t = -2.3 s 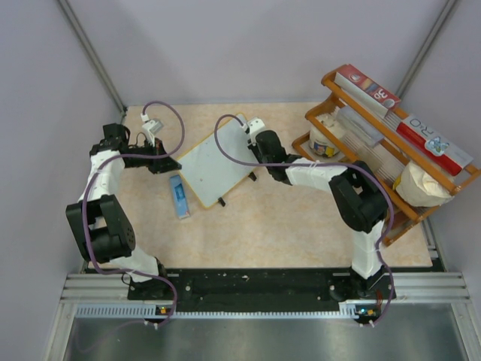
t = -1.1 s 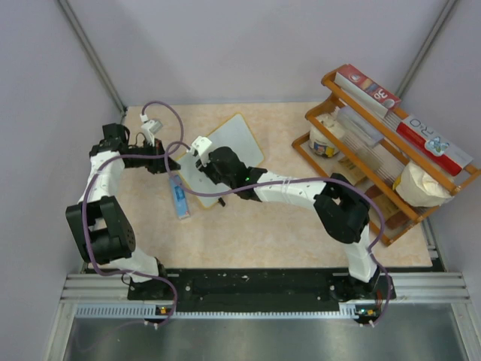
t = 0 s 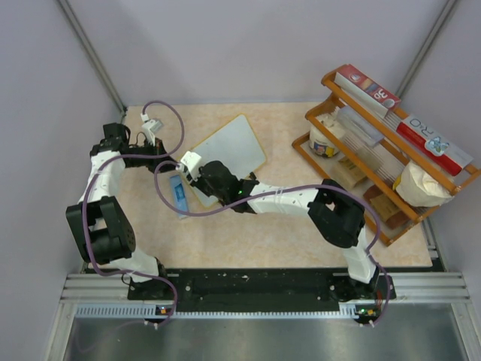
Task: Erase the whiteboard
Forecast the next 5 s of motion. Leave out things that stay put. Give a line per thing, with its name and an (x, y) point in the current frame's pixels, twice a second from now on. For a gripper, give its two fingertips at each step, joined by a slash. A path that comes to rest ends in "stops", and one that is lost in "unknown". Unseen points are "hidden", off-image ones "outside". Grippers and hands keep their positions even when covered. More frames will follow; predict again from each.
blue and black eraser: (198, 183) (203, 176) (211, 169) (206, 183) (200, 193) (199, 191) (210, 166) (211, 162) (197, 174) (207, 153) (225, 140)
robot's right gripper: (198, 178)/(201, 174) (206, 166)/(209, 162) (213, 158)/(217, 155) (208, 174)/(212, 171) (201, 191)/(204, 186) (202, 186)/(205, 181) (213, 159)/(217, 155) (215, 156)/(219, 152) (200, 166)/(203, 162) (207, 147)/(211, 144) (228, 128)/(232, 125)

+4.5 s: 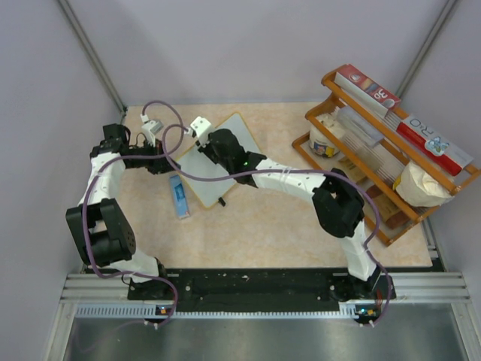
blue and black eraser: (207, 152) (226, 139) (241, 133) (246, 143) (243, 156) (233, 164) (217, 179) (205, 167) (208, 160) (232, 145) (256, 155)
robot's right gripper: (209, 145)/(213, 141) (230, 127)/(234, 124) (241, 125)/(245, 122) (248, 143)/(252, 141) (242, 157)/(246, 155) (231, 168)/(235, 165) (216, 183)/(220, 179) (204, 162)/(207, 158) (205, 155)/(208, 151) (237, 135)/(241, 132) (257, 149)/(261, 146)

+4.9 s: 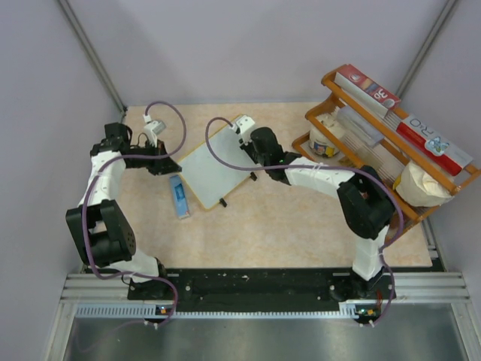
blue and black eraser: (250, 150) (274, 169) (296, 198) (309, 211) (314, 217) stops
robot's left gripper: (181, 169)/(181, 169) (179, 166)/(179, 166) (180, 165)/(180, 165) (179, 165)/(180, 166) (178, 165)/(180, 166) (176, 164)/(180, 166) (174, 160)/(182, 165) (169, 148)/(183, 155) (147, 140)/(171, 147) (140, 144)/(166, 148) (141, 145)/(167, 148)
robot's right gripper: (252, 147)/(256, 144) (278, 168)/(282, 164) (302, 200)/(306, 196) (312, 209)/(315, 206) (312, 218)/(318, 210) (310, 220)/(319, 210) (307, 219)/(318, 207) (302, 214)/(319, 197) (312, 174)/(338, 158) (345, 136)/(382, 127) (356, 127)/(395, 122)

